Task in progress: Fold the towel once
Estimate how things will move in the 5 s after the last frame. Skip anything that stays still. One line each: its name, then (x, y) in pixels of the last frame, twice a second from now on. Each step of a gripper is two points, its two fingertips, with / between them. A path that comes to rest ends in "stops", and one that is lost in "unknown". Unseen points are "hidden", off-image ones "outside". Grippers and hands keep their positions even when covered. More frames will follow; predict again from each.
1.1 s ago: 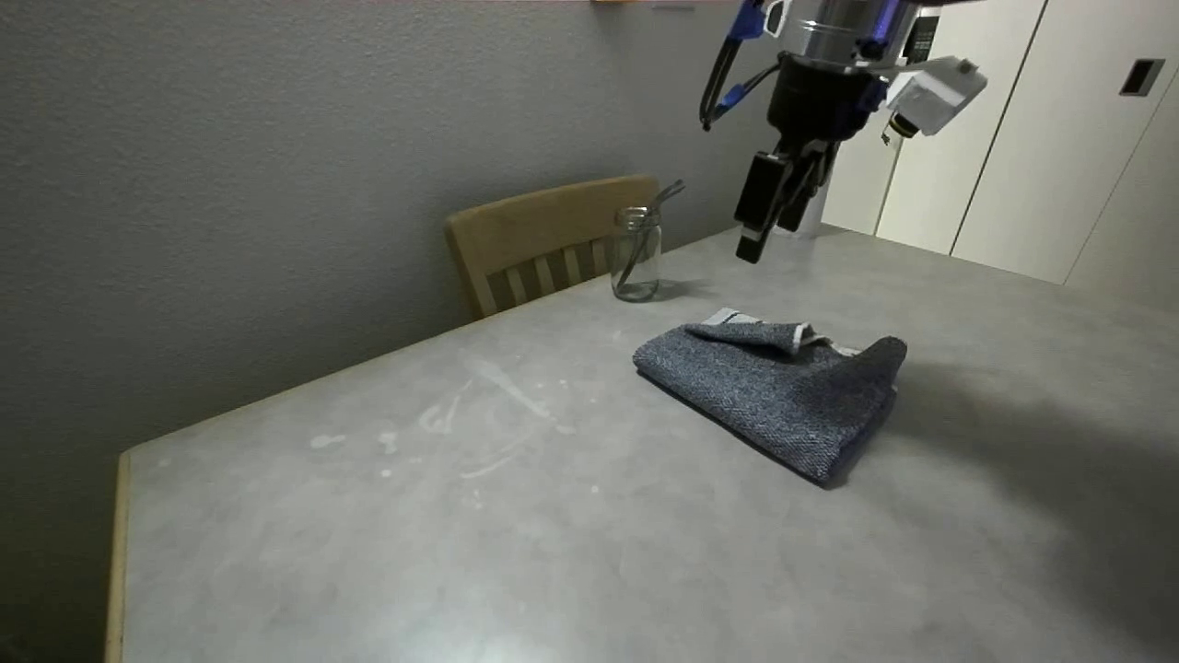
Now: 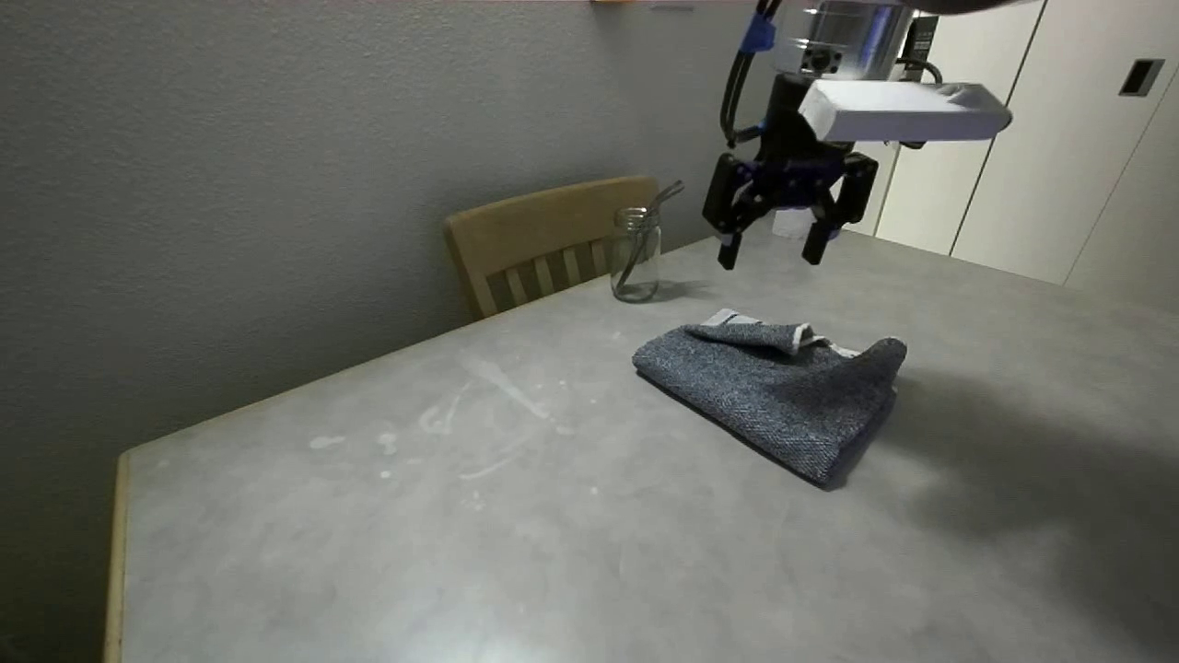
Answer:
gripper: (804, 258)/(729, 263) (816, 310)/(729, 305) (813, 324)/(728, 319) (820, 332)/(736, 328) (821, 357)/(755, 355) (798, 366)/(776, 366) (789, 372)/(788, 372) (793, 374)/(793, 374) (790, 353)/(789, 353) (788, 340)/(788, 340) (790, 325)/(789, 325)

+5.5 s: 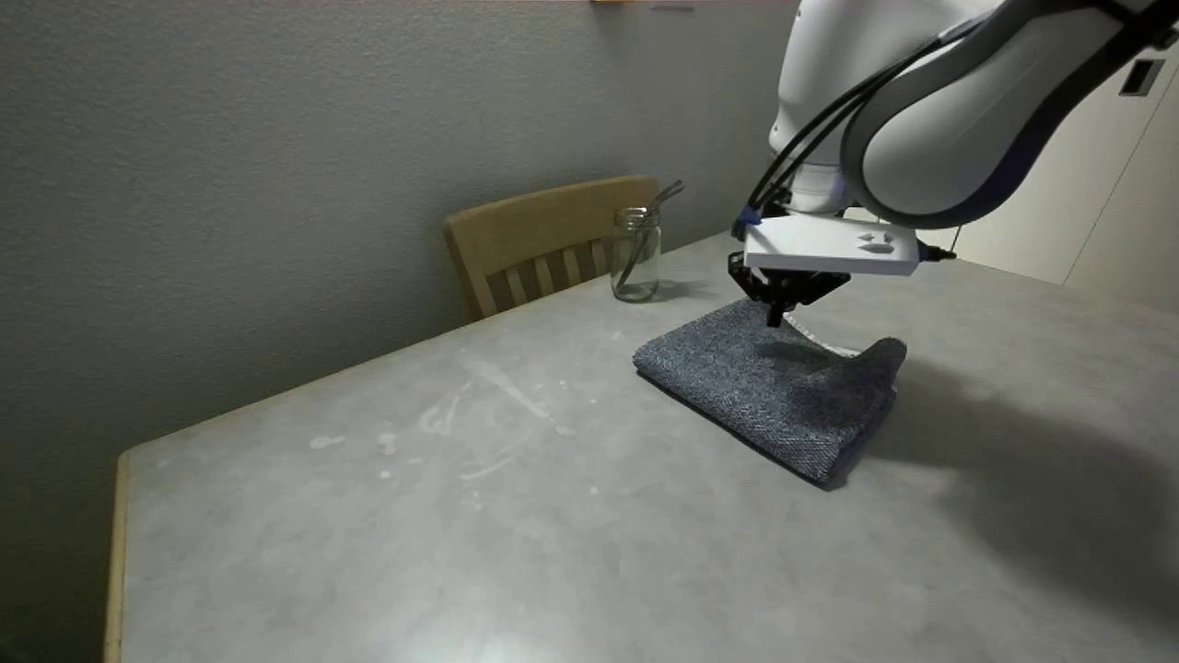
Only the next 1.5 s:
gripper: (772, 322)/(771, 322) (785, 285)/(784, 285) (817, 257)/(774, 259) (847, 234)/(761, 238)

